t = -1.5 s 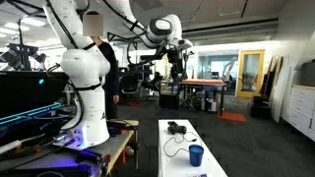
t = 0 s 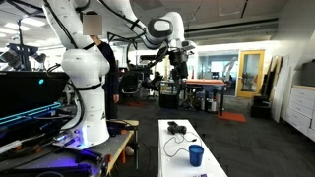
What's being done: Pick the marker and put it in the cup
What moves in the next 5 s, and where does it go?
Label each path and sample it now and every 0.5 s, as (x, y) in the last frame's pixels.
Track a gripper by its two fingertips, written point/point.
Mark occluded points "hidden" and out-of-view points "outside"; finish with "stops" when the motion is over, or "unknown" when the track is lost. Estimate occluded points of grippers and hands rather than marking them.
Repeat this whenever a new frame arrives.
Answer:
gripper: (185, 87)/(178, 88) (183, 99)/(176, 99) (184, 110)/(176, 108) (183, 113)/(175, 110) (183, 113)/(175, 110) (180, 119)/(172, 115) (182, 125)/(174, 121) (185, 134)/(176, 129) (186, 141)/(176, 135) (193, 146)/(183, 140) (195, 156)/(185, 147)

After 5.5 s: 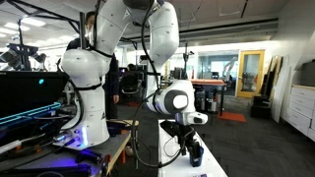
gripper: (195, 165)/(185, 155) (194, 171)/(183, 160) (194, 175)/(183, 164) outside/(182, 168) outside/(181, 170) outside/(182, 172) outside outside outside outside/(183, 175) outside/(186, 171)

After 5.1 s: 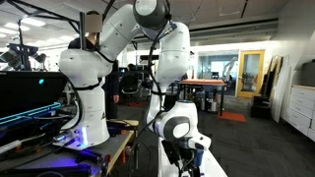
purple and white marker: (194, 175) (195, 175) (195, 175) (196, 175) hidden (194, 175) (190, 168) (189, 160) (189, 151) (188, 143) (186, 136)
gripper: outside/(186, 171) outside/(185, 170) outside/(187, 174) outside outside outside/(190, 175) (187, 171)/(186, 168) (185, 162)/(183, 159) (186, 152)/(185, 149) (183, 142)/(181, 139) (182, 135)/(181, 132)

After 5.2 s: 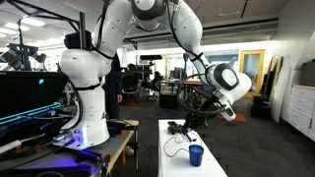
purple and white marker: (186, 134) (190, 134) (195, 135) (196, 136) (196, 138) (195, 141) (194, 144) (193, 147) (194, 150) (195, 155) (195, 155)
gripper: (183, 134)/(181, 132) (189, 134)/(187, 132) (195, 135)/(192, 133) (195, 136)/(193, 134) (196, 137)/(193, 135) (195, 140)/(193, 137) (193, 144)/(191, 141) (192, 146)/(190, 143) (194, 146)/(191, 143) (200, 147)/(192, 139) (207, 147)/(194, 135)

